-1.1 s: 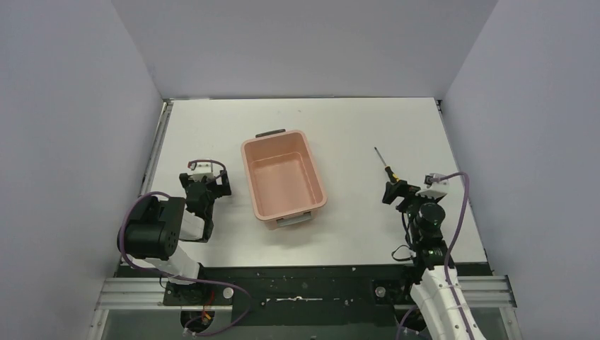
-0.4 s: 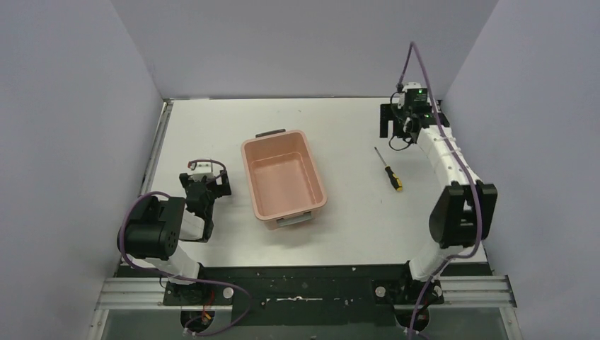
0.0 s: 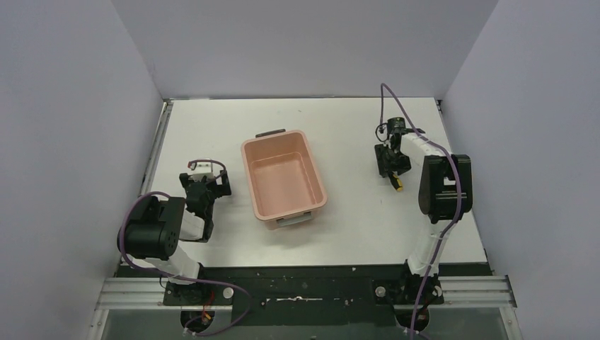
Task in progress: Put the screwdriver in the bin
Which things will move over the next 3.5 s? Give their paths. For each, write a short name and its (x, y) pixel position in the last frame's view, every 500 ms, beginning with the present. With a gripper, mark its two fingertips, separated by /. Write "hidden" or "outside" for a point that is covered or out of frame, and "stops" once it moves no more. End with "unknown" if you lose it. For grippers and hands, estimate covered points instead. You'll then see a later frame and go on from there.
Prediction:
black and yellow screwdriver: (388, 170) (396, 148) (326, 137) (297, 163) (291, 184) (291, 190) stops
right gripper: (385, 176)/(399, 173) (395, 154)/(402, 152) (324, 141)/(331, 140) (293, 168)/(304, 165) (283, 188)/(298, 184) (271, 177)/(302, 168) (336, 143)/(378, 139) (365, 161)/(407, 161)

